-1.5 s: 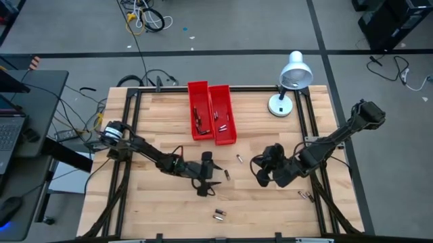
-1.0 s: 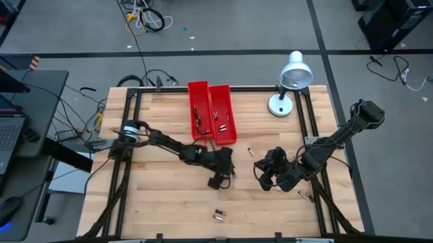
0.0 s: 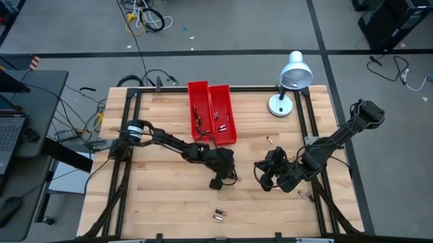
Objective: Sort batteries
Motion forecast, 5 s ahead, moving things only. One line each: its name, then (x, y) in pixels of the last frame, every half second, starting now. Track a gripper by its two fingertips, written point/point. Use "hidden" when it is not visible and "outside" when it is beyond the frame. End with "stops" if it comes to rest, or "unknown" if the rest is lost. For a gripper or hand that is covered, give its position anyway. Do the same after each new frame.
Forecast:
silver battery: (269, 140) (278, 135) (286, 129) hidden hidden hidden hidden hidden hidden hidden hidden
robot's left gripper: (234, 176)/(233, 178) (214, 151)/(214, 153) (199, 119)/(200, 121) (195, 110)/(198, 116) (206, 101)/(210, 108) (203, 106)/(206, 114) stops
robot's right gripper: (255, 165)/(255, 165) (255, 165)/(255, 165) (259, 148)/(259, 148) (265, 133)/(267, 130) (280, 124)/(284, 123) (290, 127)/(294, 126) (292, 125)/(295, 124) (294, 120)/(298, 119) (294, 123)/(297, 122) (292, 125)/(293, 124) (282, 131)/(282, 131)

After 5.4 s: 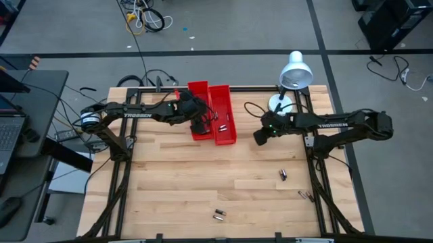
robot's left gripper: (199, 105)/(201, 113) (187, 97)/(191, 105) (178, 92)/(182, 98) (174, 97)/(179, 103) (180, 101)/(184, 107) (185, 101)/(189, 106) (187, 97)/(191, 103) (184, 93)/(188, 98) (186, 92)/(190, 98) (197, 113)/(200, 120) (209, 155)/(208, 163)
robot's right gripper: (259, 132)/(260, 132) (237, 123)/(237, 123) (221, 119)/(221, 118) (220, 112)/(222, 108) (225, 140)/(225, 137) (226, 156)/(226, 156) (226, 145)/(226, 145) (225, 139)/(225, 139) (223, 137)/(223, 137) (227, 137)/(228, 135) (242, 153)/(243, 152)

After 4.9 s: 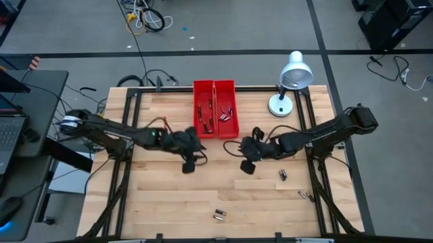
black and copper battery: (284, 173) hidden hidden hidden hidden hidden hidden hidden hidden hidden (205, 125)
robot's left gripper: (206, 148)/(206, 155) (218, 179)/(216, 186) (219, 181)/(217, 188) (219, 178)/(218, 185) (218, 173)/(217, 180) (218, 173)/(217, 180) (218, 173)/(218, 180) (216, 163)/(216, 170) (208, 151)/(209, 158) (206, 153)/(207, 160) (204, 166)/(204, 173)
robot's right gripper: (238, 151)/(239, 149) (275, 162)/(276, 160) (282, 177)/(286, 173) (281, 182)/(285, 178) (281, 181)/(284, 177) (280, 181)/(283, 178) (280, 179)/(281, 178) (242, 169)/(243, 168) (219, 129)/(220, 128) (203, 120)/(204, 118) (208, 118)/(210, 113)

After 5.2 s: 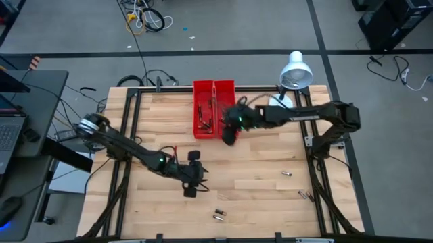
red plastic bin: (204, 109) (204, 109) (204, 109) (204, 109) (204, 109) (204, 109) (204, 109) (204, 109) (207, 118) stops
red plastic bin: (227, 109) (227, 109) (227, 109) (227, 109) (227, 109) (227, 109) (227, 109) (227, 109) (229, 117) stops
silver battery: hidden (223, 117) (223, 117) (223, 117) (223, 117) (223, 117) hidden hidden hidden (232, 130) (232, 130)
black and copper battery: (210, 104) (210, 104) (210, 104) (210, 104) (210, 104) (210, 104) (210, 104) (210, 104) (213, 112) stops
black and copper battery: (206, 125) (206, 125) (206, 125) (206, 125) (206, 125) (206, 125) (206, 125) (206, 125) (210, 134) stops
black and copper battery: (221, 212) (221, 212) (221, 212) (221, 211) (219, 206) (212, 186) (206, 126) (205, 123) (209, 137) stops
robot's left gripper: (208, 171)/(207, 179) (213, 189)/(211, 196) (211, 194)/(209, 201) (209, 197)/(208, 204) (209, 193)/(208, 200) (201, 178)/(201, 185) (209, 171)/(208, 178) (212, 162)/(212, 169) (212, 167)/(211, 174) (211, 171)/(212, 177) (211, 206)/(210, 212)
robot's right gripper: (220, 129)/(223, 124) (236, 182)/(237, 176) (222, 214)/(221, 207) (222, 217)/(221, 210) (222, 204)/(222, 202) (217, 185)/(217, 184) (210, 130)/(211, 128) (210, 119)/(212, 114) (215, 135)/(217, 128) (230, 165)/(231, 158) (224, 209)/(223, 202)

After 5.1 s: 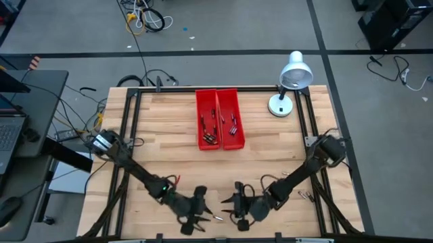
silver battery: (218, 217) (218, 217) (218, 217) (219, 217) (221, 214) (221, 210) stops
robot's left gripper: (212, 212)/(210, 219) (212, 217)/(210, 227) (216, 220)/(215, 229) (217, 210)/(216, 218) (220, 204)/(219, 212) (218, 183)/(218, 191) (218, 179)/(217, 186) (218, 181)/(217, 188) (218, 187)/(218, 194) (218, 191)/(217, 198) (218, 191)/(217, 198)
robot's right gripper: (222, 211)/(222, 204) (222, 225)/(221, 216) (222, 224)/(222, 215) (222, 221)/(222, 214) (220, 211)/(220, 211) (233, 171)/(233, 171) (236, 182)/(235, 180) (229, 202)/(226, 192) (224, 218)/(220, 199) stops

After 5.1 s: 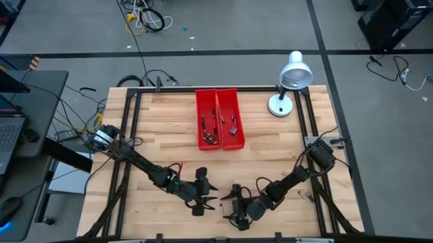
silver battery: (222, 209) (222, 209) (221, 209) (222, 200) (223, 190) (226, 174) (230, 156) (234, 137) stops
robot's left gripper: (218, 191)/(217, 198) (218, 190)/(217, 198) (218, 190)/(218, 198) (218, 190)/(217, 198) (218, 190)/(217, 198) (218, 184)/(218, 191) stops
robot's right gripper: (224, 217)/(222, 201) (223, 215)/(220, 200) (222, 213)/(219, 199) (221, 210)/(219, 201) (222, 204)/(221, 195) (224, 165)/(226, 156) (231, 137)/(235, 128) (230, 138)/(236, 126) (252, 146)/(257, 134) (281, 173)/(284, 164) (288, 178)/(290, 171)

